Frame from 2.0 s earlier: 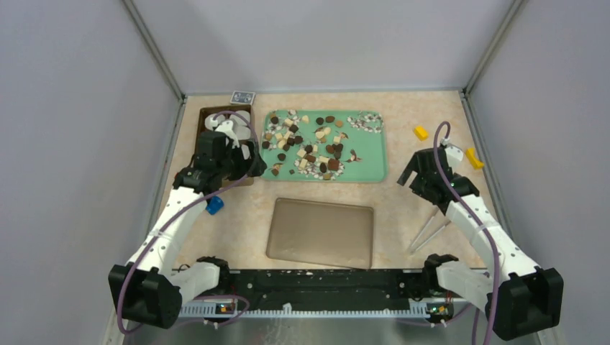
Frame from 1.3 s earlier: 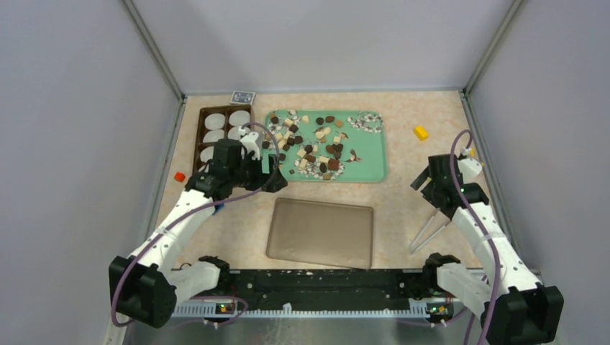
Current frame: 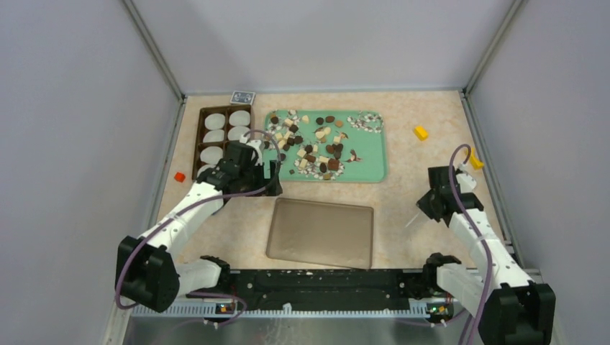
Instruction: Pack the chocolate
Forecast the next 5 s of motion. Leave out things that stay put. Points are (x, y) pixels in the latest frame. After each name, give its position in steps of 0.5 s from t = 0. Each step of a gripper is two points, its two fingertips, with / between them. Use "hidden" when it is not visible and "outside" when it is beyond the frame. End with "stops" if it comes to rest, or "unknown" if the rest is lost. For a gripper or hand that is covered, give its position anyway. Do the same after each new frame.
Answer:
gold rectangular box lid: (320, 233) (322, 234) (344, 233) (373, 231) stops
translucent plastic tongs: (430, 206) (420, 191) (408, 185) (388, 185) (315, 196) (290, 208) (280, 225) (286, 229) stops
robot's left gripper: (257, 192)/(281, 191) (260, 222)/(284, 217) (304, 232)/(326, 231) (295, 209)/(320, 212) (226, 167)/(257, 163) (207, 170)/(239, 166) (203, 183)/(235, 178) (208, 189)/(240, 186) (243, 196)/(272, 198) (265, 228)/(292, 233) (271, 230)/(292, 236)
robot's right gripper: (423, 207)/(424, 208) (410, 179)/(410, 179) (413, 173)/(413, 174) (383, 180)/(384, 180) (308, 192)/(308, 192) (283, 211)/(284, 212) (271, 228)/(271, 228) (255, 214)/(281, 221) (347, 174)/(374, 183) (388, 173)/(415, 184) (387, 177)/(414, 189)

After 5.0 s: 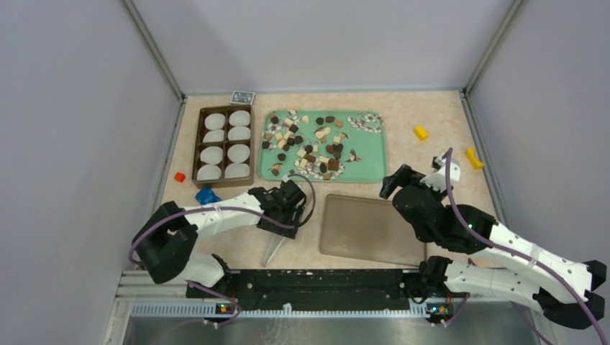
translucent plastic tongs: (287, 230) (287, 230) (287, 230) (287, 230) (286, 230) (283, 215) (280, 207) (278, 199) (279, 182) (281, 176) (284, 181)
robot's left gripper: (271, 230)/(292, 236) (280, 227)/(297, 233) (279, 231)/(296, 236) (279, 233)/(295, 238) (288, 234)/(291, 235) (285, 206)/(290, 208) (276, 218)/(286, 221) (275, 216)/(284, 218) (276, 182)/(286, 184) (277, 184)/(286, 184) (279, 187)/(290, 187)
robot's right gripper: (387, 177)/(414, 189) (391, 180)/(417, 192) (392, 182)/(417, 195) (391, 185)/(417, 197) (393, 186)/(417, 198) (394, 185)/(418, 198) stops

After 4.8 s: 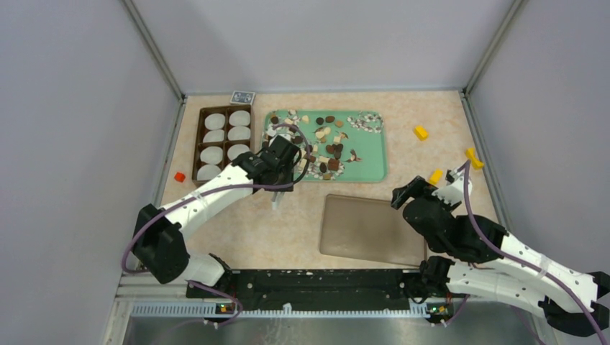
translucent plastic tongs: (284, 180) (284, 184) (284, 188) (284, 188) (285, 179) (275, 158) (248, 133) (225, 125) (216, 124) stops
robot's left gripper: (279, 186)/(290, 187) (280, 192)/(290, 192) (282, 194)/(290, 194) (282, 194)/(289, 193) (285, 184)/(292, 184) (275, 162)/(282, 161) (248, 141)/(255, 140) (225, 135)/(231, 133) (214, 130)/(220, 128) stops
robot's right gripper: (396, 189)/(420, 202) (396, 189)/(420, 202) (395, 191)/(419, 203) (395, 191)/(419, 204) (395, 190)/(420, 201) (390, 168)/(419, 177) (399, 145)/(423, 157) (383, 147)/(406, 157) (380, 149)/(403, 158) stops

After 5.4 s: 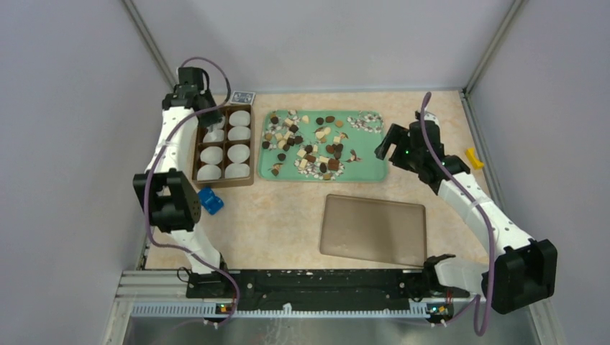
translucent plastic tongs: (210, 114) (250, 140) (257, 154) (261, 162) (263, 168) (265, 179) (266, 183) (266, 183) (266, 185) (266, 187) (265, 167)
robot's left gripper: (214, 123)/(219, 121) (255, 146)/(260, 146) (261, 169)/(266, 170) (259, 174)/(267, 174) (259, 180)/(271, 181) (261, 187)/(271, 188) (262, 188)/(269, 188) (262, 185)/(270, 186) (261, 188)/(271, 188) (262, 190)/(271, 191) (263, 179)/(271, 179)

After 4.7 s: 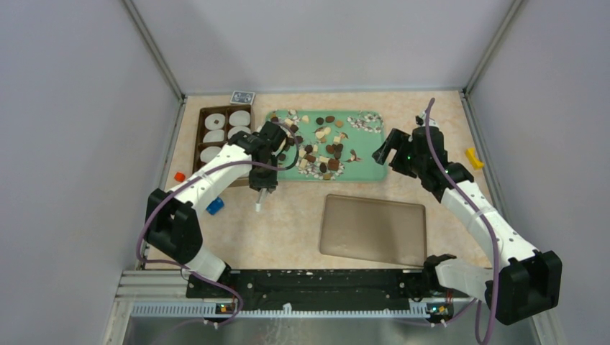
translucent plastic tongs: (266, 188) (264, 154) (246, 128) (242, 123) (241, 123) (243, 127) (252, 144) (262, 160) (266, 167) (269, 171) (270, 173)
robot's left gripper: (262, 191)/(270, 191) (260, 160)/(268, 160) (239, 131)/(246, 130) (239, 131)/(245, 130) (239, 131)/(246, 129) (238, 128)/(245, 127) (233, 123)/(239, 122) (262, 168)/(270, 168) (263, 176)/(274, 175) (266, 177)/(277, 177) (269, 177)/(277, 176)

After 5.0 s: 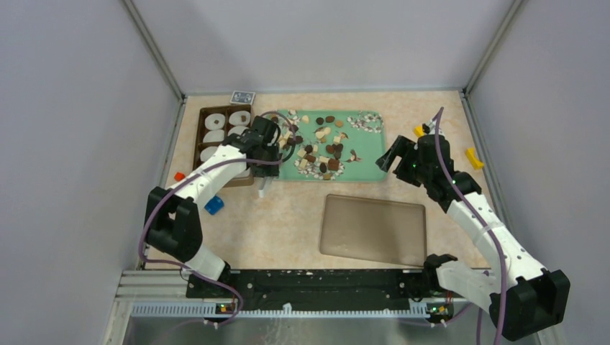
translucent plastic tongs: (270, 173) (263, 152) (232, 141) (218, 140) (216, 137) (212, 130) (251, 142) (262, 152) (264, 156) (267, 159) (269, 152)
robot's left gripper: (269, 176)/(277, 176) (259, 157)/(268, 156) (214, 143)/(223, 140) (215, 149)/(223, 147) (213, 149)/(224, 146) (213, 142)/(220, 140) (258, 150)/(264, 150) (260, 161)/(269, 161) (258, 163)/(268, 163) (258, 165)/(269, 165) (261, 159)/(272, 159)

